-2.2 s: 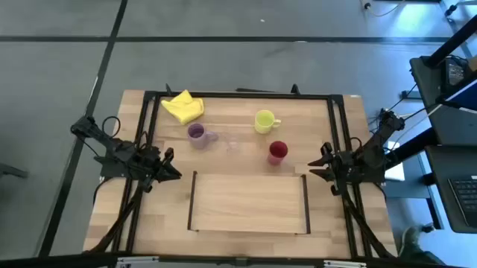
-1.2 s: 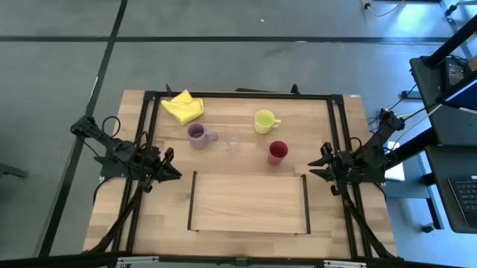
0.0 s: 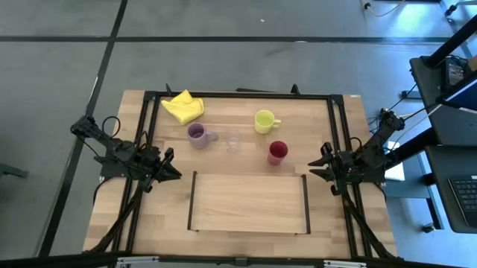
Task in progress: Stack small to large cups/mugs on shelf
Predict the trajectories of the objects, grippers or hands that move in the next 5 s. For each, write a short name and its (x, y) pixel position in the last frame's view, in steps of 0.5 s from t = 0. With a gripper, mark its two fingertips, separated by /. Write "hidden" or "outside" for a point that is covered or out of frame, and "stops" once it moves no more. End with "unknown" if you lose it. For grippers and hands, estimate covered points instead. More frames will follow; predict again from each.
robot's right gripper: (310, 170)/(308, 165) (310, 170)/(308, 165) (310, 170)/(308, 165) (310, 170)/(308, 165) (310, 169)/(309, 163) (312, 158)/(311, 153) (323, 138)/(323, 134) (352, 112)/(351, 108) (375, 86)/(373, 83) (351, 97)/(350, 95) (327, 120)/(329, 116)

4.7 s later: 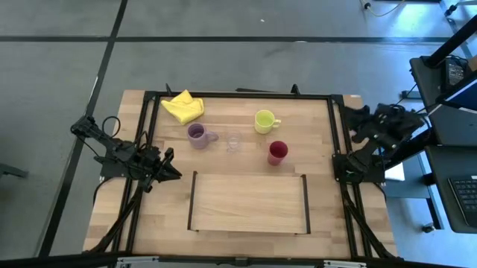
robot's right gripper: (338, 109)/(338, 107) (336, 106)/(338, 102) (334, 138)/(332, 131) (353, 160)/(348, 151) (291, 90)/(293, 85) (293, 93)/(296, 90) (292, 131)/(295, 128) (283, 145)/(289, 140) (281, 148)/(287, 144) stops

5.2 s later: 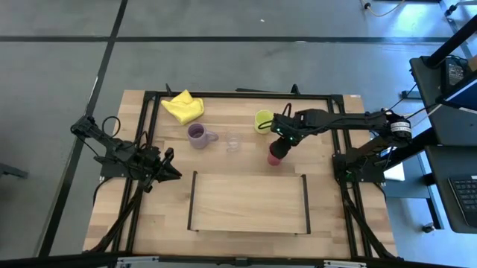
red plastic cup: (277, 153) (277, 151) (283, 145) (290, 148) (292, 167) (298, 184) (298, 191) (293, 199) (297, 198) stops
robot's right gripper: (281, 146)/(284, 143) (282, 145)/(282, 145) (289, 131)/(289, 131) (295, 139)/(295, 139) (296, 155)/(296, 155) (303, 174)/(303, 173) (296, 178)/(296, 177) (296, 187)/(296, 187) (301, 188)/(301, 187) stops

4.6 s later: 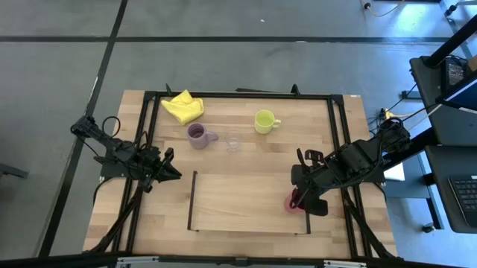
robot's left gripper: (181, 176)/(180, 178) (181, 176)/(180, 178) (181, 176)/(180, 178) (181, 176)/(180, 178) (181, 176)/(180, 178) (181, 176)/(180, 178) (183, 171)/(182, 173) (171, 144)/(169, 146) (167, 125)/(167, 127) (168, 123)/(168, 125) (178, 100)/(179, 102)
robot's right gripper: (301, 189)/(301, 188) (301, 189)/(301, 186) (301, 190)/(301, 187) (289, 163)/(289, 160) (276, 142)/(277, 140) (246, 158)/(246, 155) (246, 146)/(246, 143) (244, 121)/(244, 119) (241, 103)/(242, 101) (244, 93)/(245, 92) (246, 87)/(247, 85)

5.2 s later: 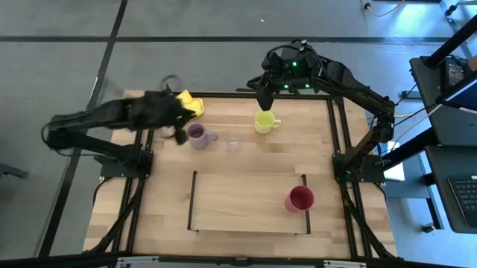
purple mug: (199, 136) (199, 136) (199, 136) (199, 136) (199, 136) (198, 134) (198, 131) (202, 129) (210, 144) (222, 162) (237, 174)
robot's left gripper: (196, 111)/(197, 113) (191, 107)/(192, 109) (194, 118)/(196, 121) (191, 123)/(193, 126) (194, 123)/(196, 126) (195, 125)/(196, 128) (194, 126)/(194, 127) (198, 112)/(198, 113) (206, 130)/(206, 131) (226, 152)/(225, 154) (242, 160)/(241, 161)
robot's right gripper: (247, 85)/(248, 83) (248, 89)/(249, 87) (249, 90)/(250, 88) (249, 90)/(250, 88) (249, 90)/(250, 88) (249, 90)/(250, 88) (249, 90)/(250, 88) (254, 76)/(256, 75) (263, 63)/(264, 62) (268, 65)/(269, 64) (273, 52)/(274, 51)

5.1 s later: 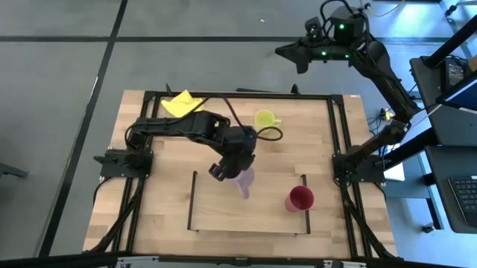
purple mug: (240, 176) (243, 200) (243, 204) (243, 206) (244, 206) (243, 205) (242, 204) (240, 203) stops
robot's left gripper: (244, 163)/(244, 164) (249, 183)/(248, 184) (248, 188)/(247, 189) (248, 191)/(247, 192) (251, 191)/(248, 193) (252, 193)/(250, 195) (251, 192)/(249, 194) (251, 188)/(249, 190) (249, 188)/(246, 192) (246, 185)/(243, 190) (240, 175)/(238, 180)
robot's right gripper: (275, 51)/(275, 50) (266, 71)/(267, 70) (261, 84)/(262, 82) (261, 84)/(262, 83) (261, 87)/(263, 85) stops

